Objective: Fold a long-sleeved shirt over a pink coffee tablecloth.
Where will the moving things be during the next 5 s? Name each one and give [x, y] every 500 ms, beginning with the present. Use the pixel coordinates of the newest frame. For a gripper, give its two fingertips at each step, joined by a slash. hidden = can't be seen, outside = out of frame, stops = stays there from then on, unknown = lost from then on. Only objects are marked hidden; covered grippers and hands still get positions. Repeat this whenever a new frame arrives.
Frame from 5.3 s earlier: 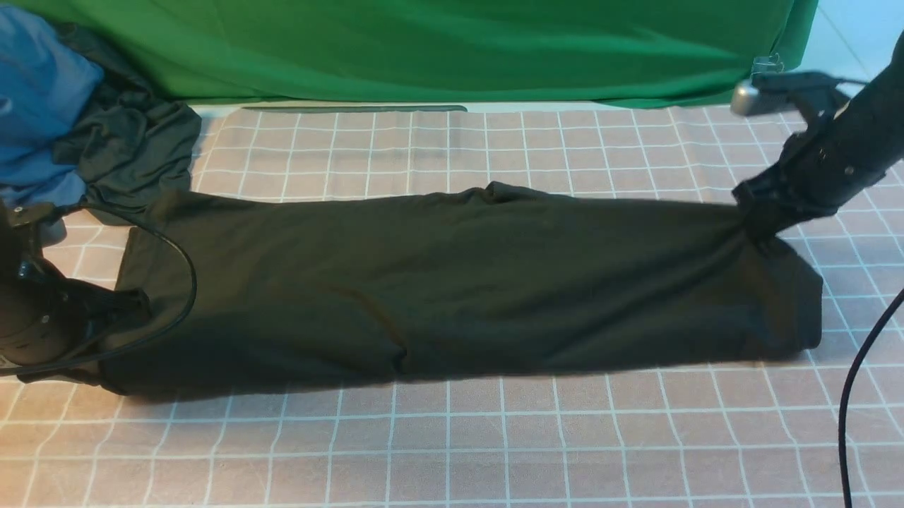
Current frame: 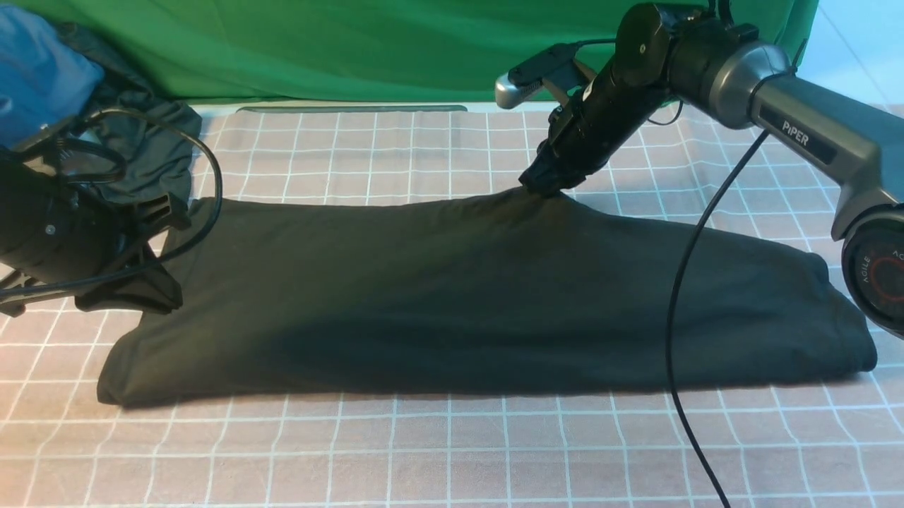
dark long-sleeved shirt: [470, 301] [470, 301] [470, 301] [470, 301] [470, 301] [469, 301] [496, 299] [523, 287] [473, 280] [411, 293] [394, 301]
robot's left gripper: [169, 296]/[170, 296] [169, 296]/[170, 296] [172, 304]/[173, 303] [159, 313]/[160, 313] [133, 299]/[134, 298] [135, 310]/[136, 310] [138, 320]/[139, 319] [145, 311]/[146, 310] [150, 293]/[152, 292] [148, 282]/[149, 282] [148, 282]/[149, 281]
robot's right gripper: [542, 182]/[547, 179] [537, 172]/[557, 158] [696, 57]/[701, 56] [854, 228]/[895, 228] [804, 296]/[877, 303] [766, 305]/[812, 305] [811, 307]/[824, 305] [878, 203]/[894, 202] [644, 90]/[658, 90] [395, 157]/[409, 158] [292, 207]/[307, 209]

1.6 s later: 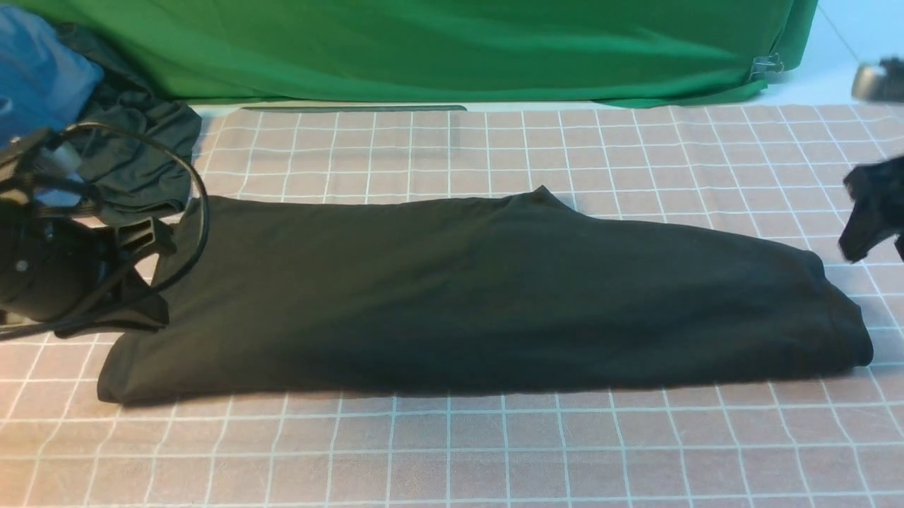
dark long-sleeved shirt: [470, 301] [470, 301] [468, 301] [504, 299] [522, 283] [460, 282] [408, 295] [393, 301] stops
robot's left gripper: [153, 313]/[155, 313] [132, 300]/[134, 300] [136, 311]/[137, 311] [138, 320]/[140, 319] [147, 309]/[148, 308] [149, 291]/[151, 290] [148, 282]/[149, 282] [148, 282]/[150, 281] [148, 280]/[149, 280] [149, 281]/[150, 280] [271, 292]/[273, 292]
robot's right gripper: [845, 250]/[902, 253] [796, 306]/[867, 313] [768, 305]/[812, 304] [833, 299]/[846, 298] [863, 183]/[879, 181] [609, 90]/[623, 90] [374, 172]/[388, 174] [283, 201]/[298, 203] [261, 222]/[283, 226] [286, 191]/[328, 192] [528, 80]/[532, 79]

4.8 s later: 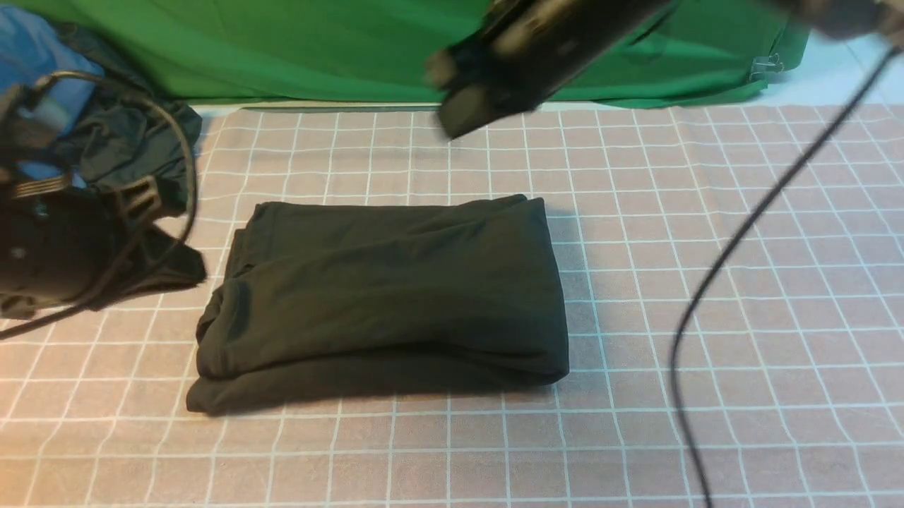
robot's left gripper: [196, 268]/[197, 267] [294, 316]/[295, 316] [267, 343]/[268, 343] [378, 275]/[379, 274] [409, 361]/[411, 360] [355, 327]/[356, 326] [334, 379]/[335, 379] [335, 366]/[336, 365] [290, 295]/[292, 294] [240, 360]/[241, 359] [136, 215]/[137, 214]
robot's right gripper: [452, 111]/[456, 111] [558, 131]/[561, 130] [569, 226]/[572, 224] [491, 262]/[495, 260] [531, 347]/[534, 346] [520, 279]/[523, 277] [519, 315]/[523, 313] [508, 311]/[512, 309] [511, 298]/[515, 297] [514, 314]/[517, 312] [621, 127]/[625, 125]

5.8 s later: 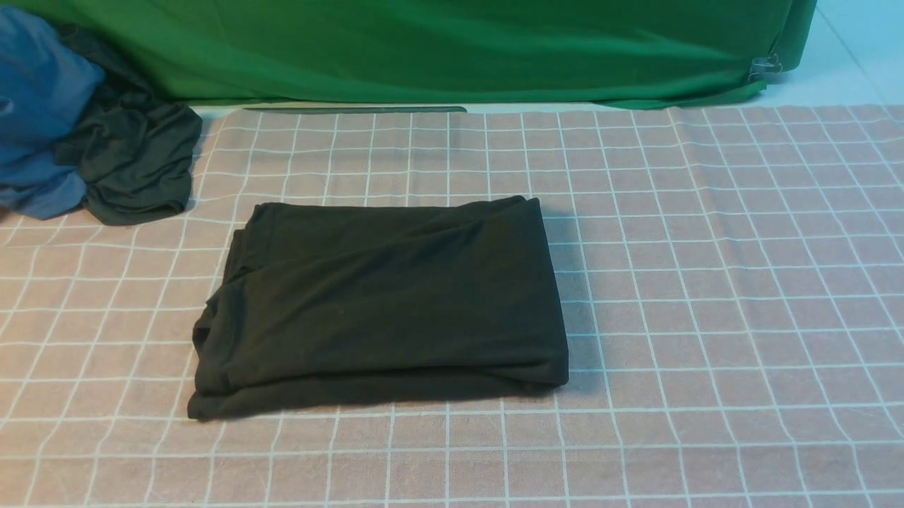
robot's left gripper: outside outside [0, 92]/[2, 91] outside outside [43, 435]/[45, 435] stops

